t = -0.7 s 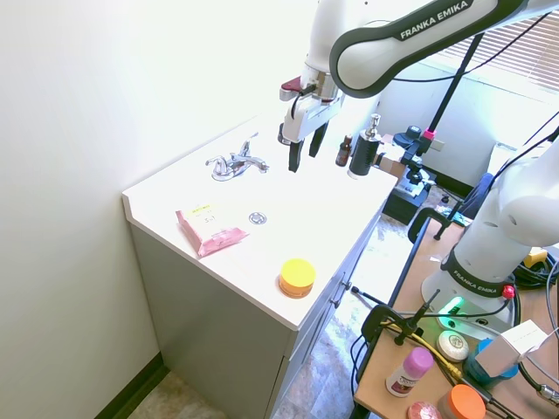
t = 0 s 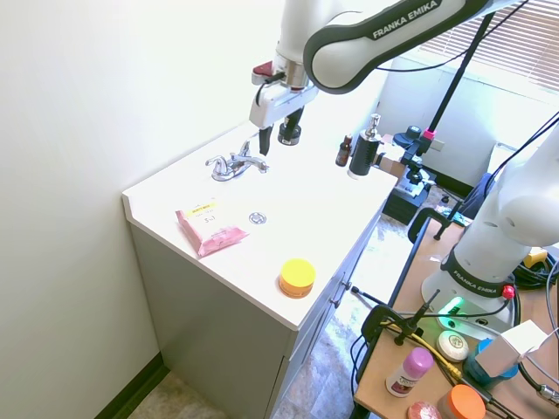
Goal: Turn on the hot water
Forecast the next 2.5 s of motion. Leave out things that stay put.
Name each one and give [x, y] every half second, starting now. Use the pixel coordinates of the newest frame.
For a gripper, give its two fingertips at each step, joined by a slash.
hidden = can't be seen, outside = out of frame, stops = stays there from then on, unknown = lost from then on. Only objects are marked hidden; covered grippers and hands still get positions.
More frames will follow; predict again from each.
robot gripper: [264, 155]/[287, 138] [224, 136]/[251, 121] [209, 146]/[236, 130] [203, 160]/[229, 142] [213, 168]/[237, 150] [227, 172]/[252, 154]

